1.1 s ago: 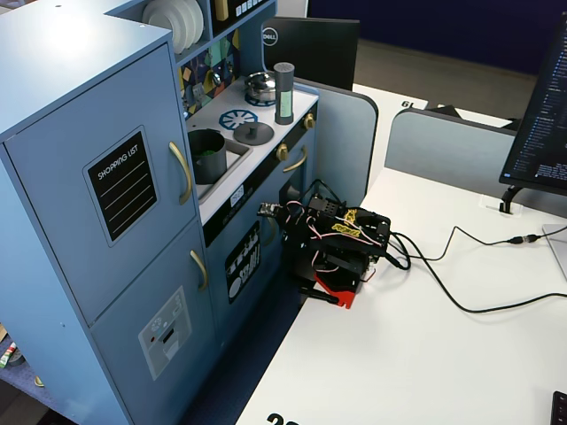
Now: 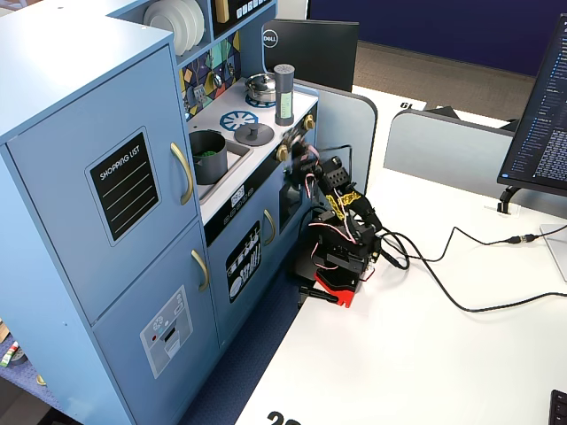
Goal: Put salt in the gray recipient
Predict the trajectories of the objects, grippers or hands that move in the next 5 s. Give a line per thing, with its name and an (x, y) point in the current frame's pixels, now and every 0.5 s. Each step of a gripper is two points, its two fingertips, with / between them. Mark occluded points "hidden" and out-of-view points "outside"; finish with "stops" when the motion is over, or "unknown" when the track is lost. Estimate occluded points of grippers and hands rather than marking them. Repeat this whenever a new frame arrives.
gray salt shaker: (284, 95) (284, 95) (284, 95) (284, 95) (281, 88) (259, 85) (222, 102) (197, 118) (195, 117) (195, 117) (211, 105)
black robot gripper: (287, 175)/(293, 182) (280, 142)/(293, 148) (272, 110)/(293, 114) (267, 92)/(292, 95) (265, 82)/(288, 85) (250, 74)/(265, 86) (216, 88)/(221, 109) (191, 102)/(191, 129) (189, 100)/(189, 129) (188, 101)/(189, 129) (203, 92)/(207, 113)

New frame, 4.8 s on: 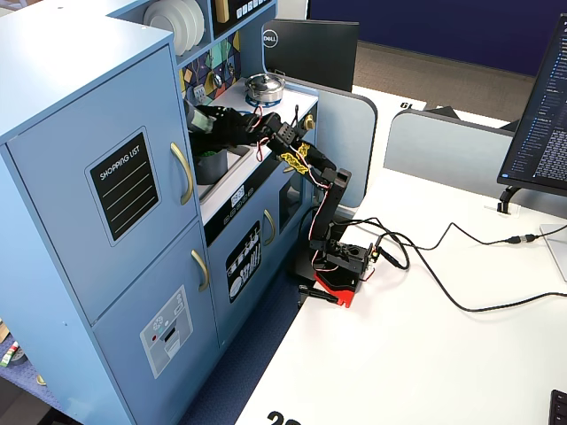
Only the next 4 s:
gray salt shaker: (198, 120) (229, 82) (276, 71) (284, 88) (284, 93) stops
black robot gripper: (192, 106)/(190, 132) (219, 71)/(232, 86) (261, 67)/(283, 68) (270, 83)/(291, 84) (269, 88)/(291, 89) (267, 89)/(289, 92) (282, 109)/(297, 110) (280, 194)/(288, 195) (278, 245)/(283, 246)

